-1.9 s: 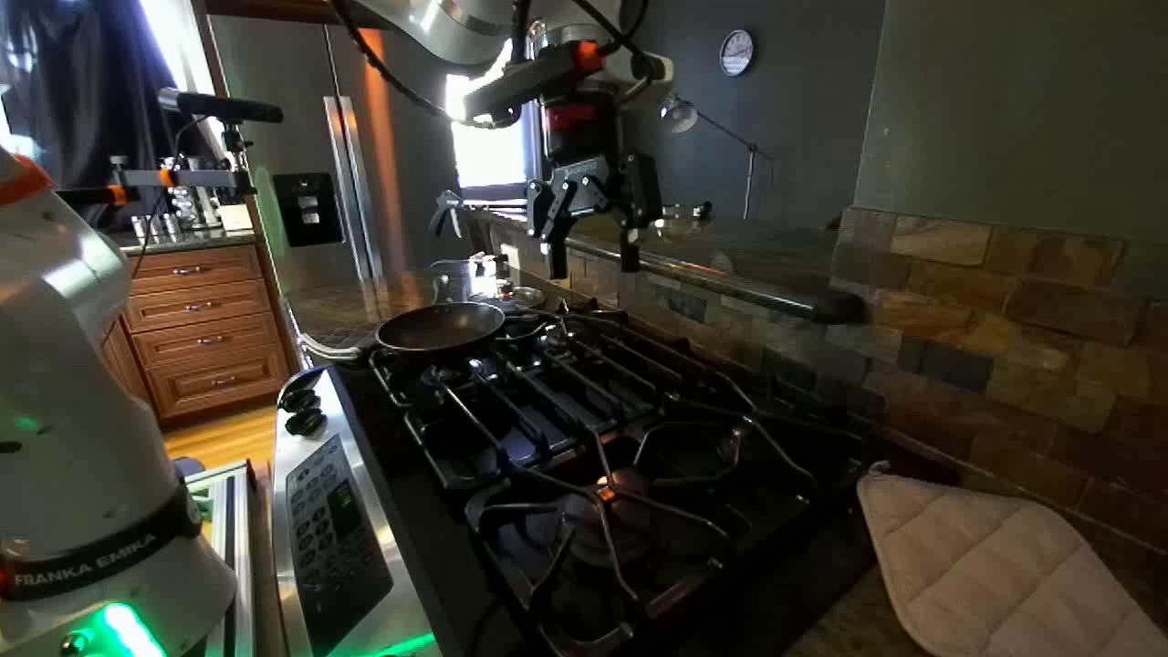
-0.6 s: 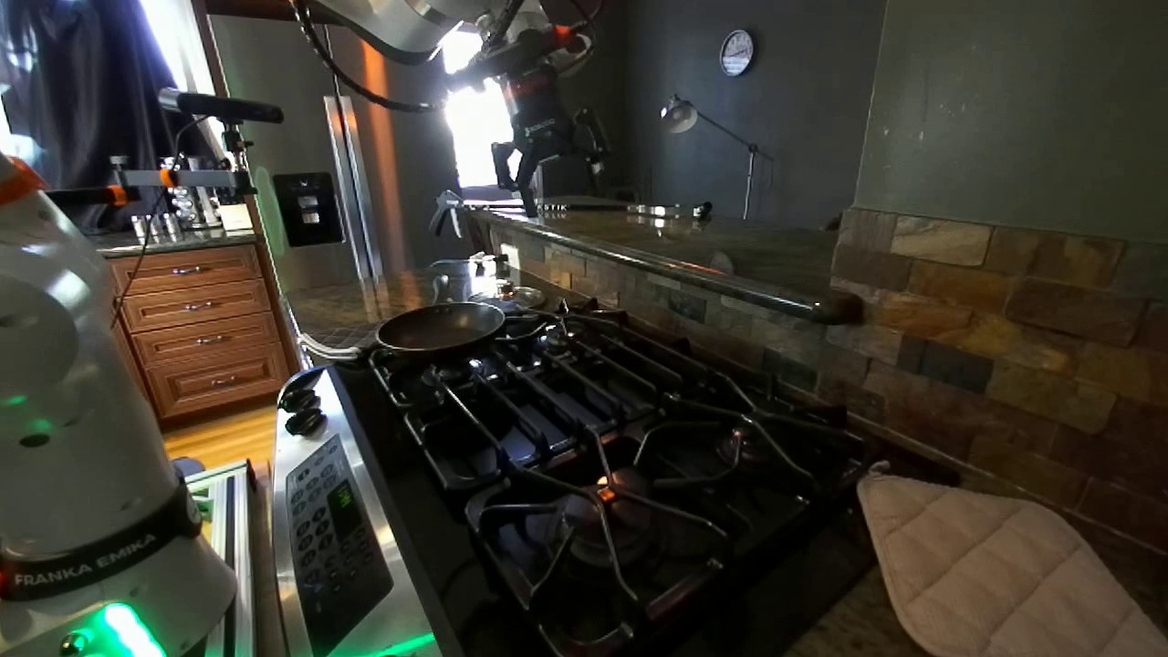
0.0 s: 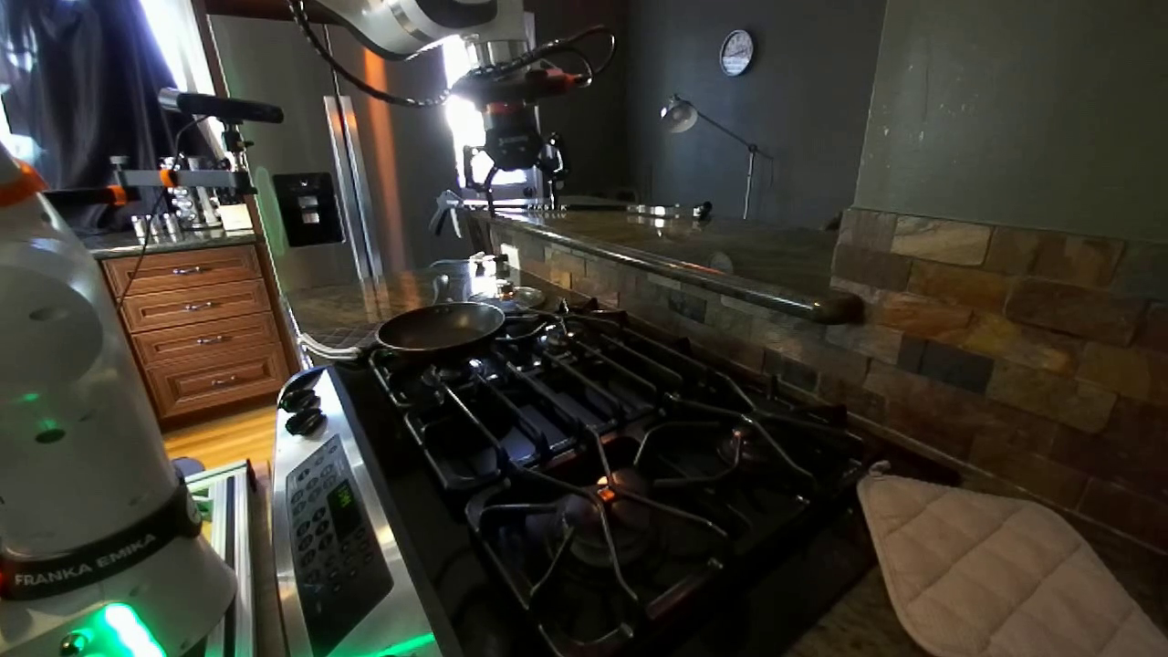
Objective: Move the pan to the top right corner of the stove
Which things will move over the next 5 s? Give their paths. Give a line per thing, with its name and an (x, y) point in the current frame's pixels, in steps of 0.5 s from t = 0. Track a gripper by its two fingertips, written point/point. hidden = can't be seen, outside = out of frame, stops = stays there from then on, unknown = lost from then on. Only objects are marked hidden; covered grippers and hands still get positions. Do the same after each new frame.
gripper: (556, 208)/(499, 217) (556, 212)/(500, 220) (521, 203)/(470, 211) (494, 224)/(445, 224) (483, 245)/(435, 239) (481, 255)/(433, 252) (482, 254)/(435, 253) (470, 254)/(423, 253) (452, 278)/(405, 274) (457, 286)/(410, 282) (456, 289)/(412, 286)

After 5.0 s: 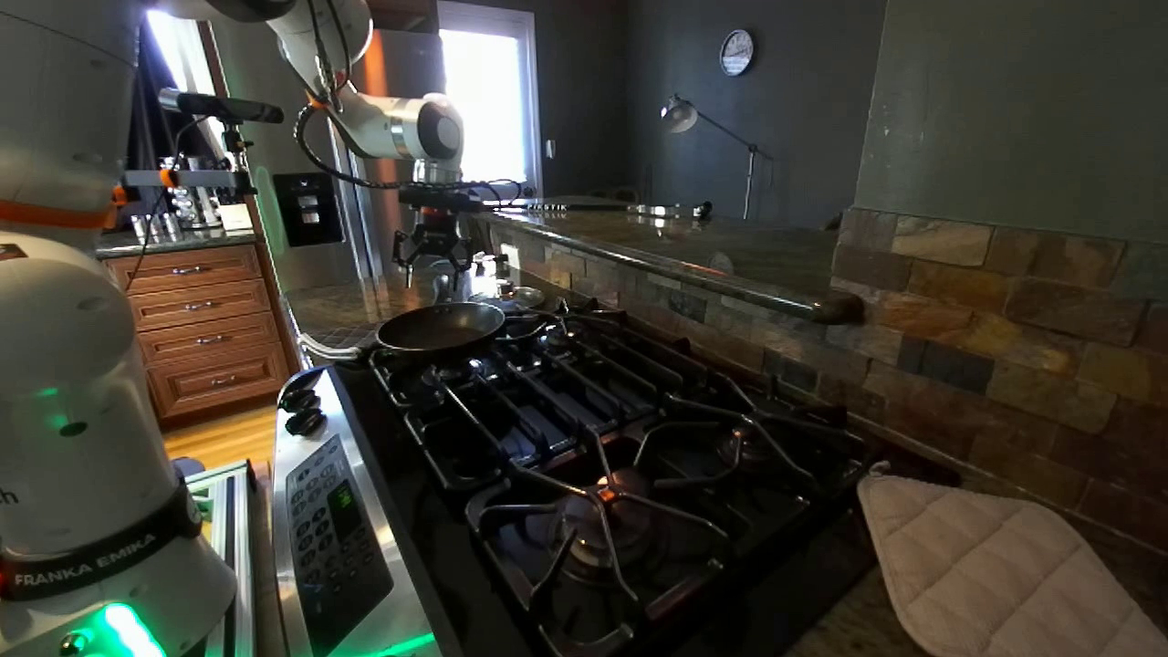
black frying pan: (442, 327) (441, 327) (424, 332) (418, 334) (451, 334) (488, 331) (518, 323) (534, 314) (546, 308) (556, 304) (565, 300)
gripper: (456, 289)/(412, 286) (459, 295)/(413, 291) (448, 304)/(427, 302) (448, 305)/(432, 303) (460, 304)/(444, 304) (488, 289)/(472, 290) (505, 283)/(490, 284) (514, 278)/(501, 280) (523, 275)/(510, 277) (532, 274)/(520, 276) (536, 275)/(524, 277)

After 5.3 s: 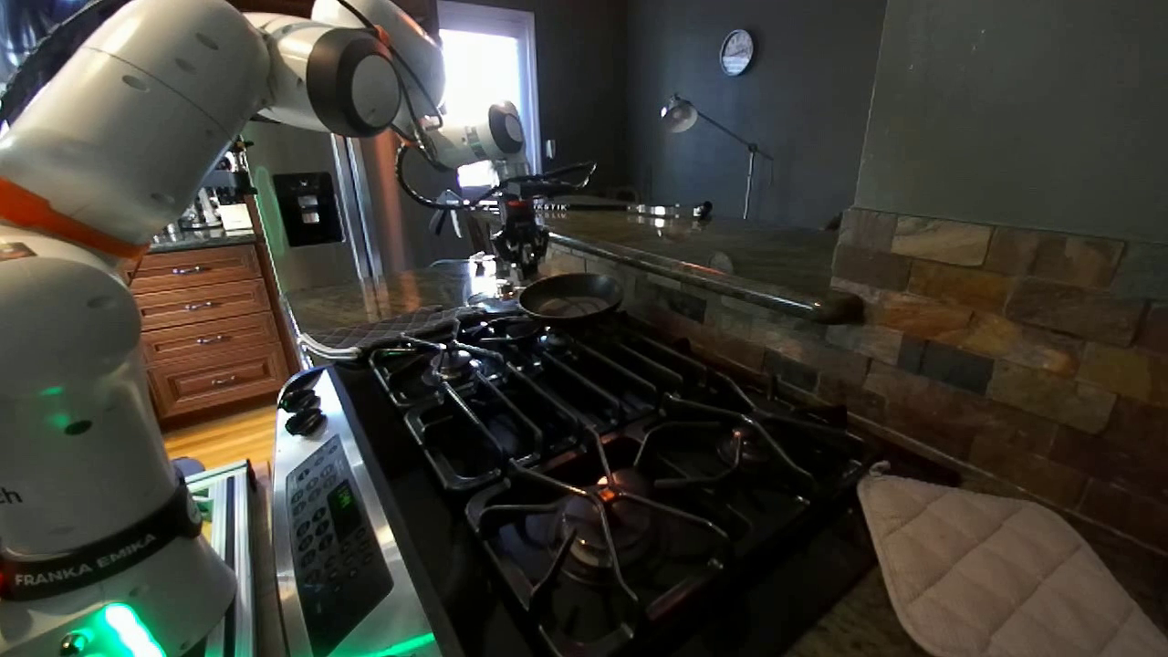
gripper: (537, 277)/(526, 279) (538, 278)/(528, 280) (536, 280)/(526, 282) (540, 279)/(522, 281) (545, 275)/(517, 278) (548, 267)/(518, 270) (546, 251)/(513, 254) (536, 243)/(493, 241) (528, 235)/(478, 234) (535, 215)/(485, 227) (546, 204)/(500, 223)

